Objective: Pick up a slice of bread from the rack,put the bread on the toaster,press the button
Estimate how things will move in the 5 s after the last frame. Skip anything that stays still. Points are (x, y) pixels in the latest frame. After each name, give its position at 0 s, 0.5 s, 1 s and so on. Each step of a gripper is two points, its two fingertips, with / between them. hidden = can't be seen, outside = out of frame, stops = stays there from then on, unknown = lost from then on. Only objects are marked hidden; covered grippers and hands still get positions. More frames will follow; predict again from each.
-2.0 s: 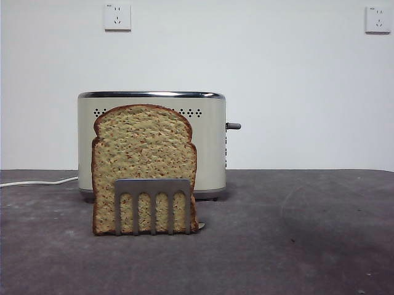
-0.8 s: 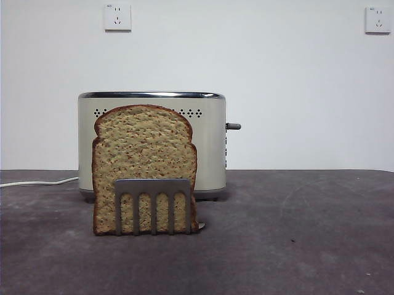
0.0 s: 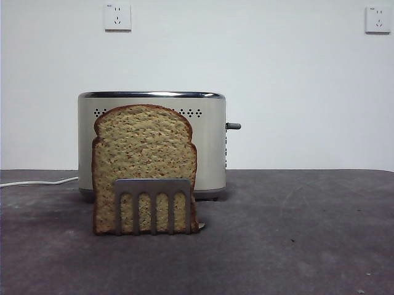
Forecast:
slice of bread: (145, 170) (145, 170) (145, 170) (144, 170) (143, 65) (147, 37) (147, 38) (150, 64) (150, 101) (150, 108) (150, 108)
left gripper: outside (145, 80)/(145, 71) (149, 131)/(149, 120) (150, 132)/(150, 128) (147, 28)/(147, 25) outside (147, 20)/(147, 18) (152, 40)/(152, 38) (155, 63)/(155, 58) (134, 14)/(150, 10) outside
right gripper: outside outside outside outside outside outside outside outside outside (314, 22)/(312, 18) (274, 64)/(272, 61)

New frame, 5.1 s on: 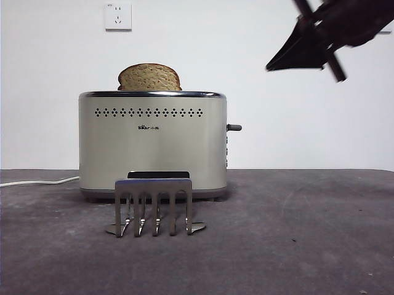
slice of bread: (150, 108) (150, 108) (150, 120) (150, 129) (150, 131) (148, 121) (145, 106) stops
gray toaster lever: (234, 128) (234, 128) (234, 139) (234, 152) (234, 154) (234, 143) (234, 127) stops
right gripper: (268, 70)/(267, 67) (238, 105)/(237, 103) (235, 135)/(233, 133) (234, 148)/(232, 145) (233, 150)/(232, 147) outside outside outside outside outside outside

